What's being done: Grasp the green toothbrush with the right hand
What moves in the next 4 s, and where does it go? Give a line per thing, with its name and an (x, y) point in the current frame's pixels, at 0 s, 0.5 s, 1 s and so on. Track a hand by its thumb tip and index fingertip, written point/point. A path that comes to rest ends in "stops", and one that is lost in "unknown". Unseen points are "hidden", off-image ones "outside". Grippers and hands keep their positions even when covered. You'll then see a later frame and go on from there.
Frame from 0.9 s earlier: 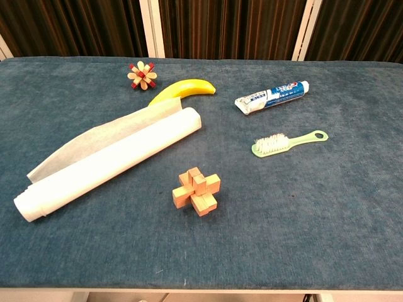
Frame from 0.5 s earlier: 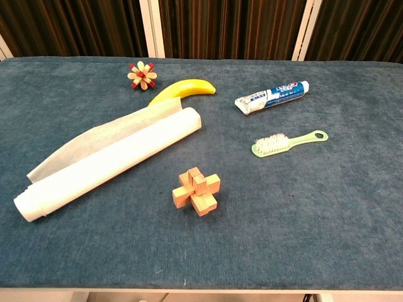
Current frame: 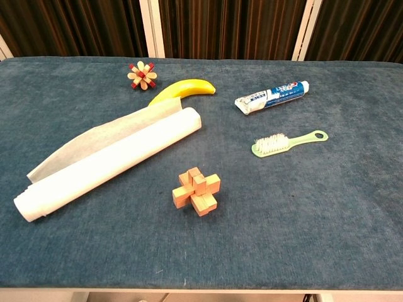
green toothbrush with white bristles: (289, 143) (289, 143) (289, 143) (289, 143) (287, 142) (288, 142) (290, 139) (290, 126) (265, 46)
black and silver robot hand: outside (343, 137)/(329, 112) (321, 141)/(311, 123) (303, 144)/(297, 132) (297, 144)/(292, 136) (298, 145)/(294, 137) (301, 142)/(296, 133) (301, 129)/(297, 120) (280, 54)/(277, 43)

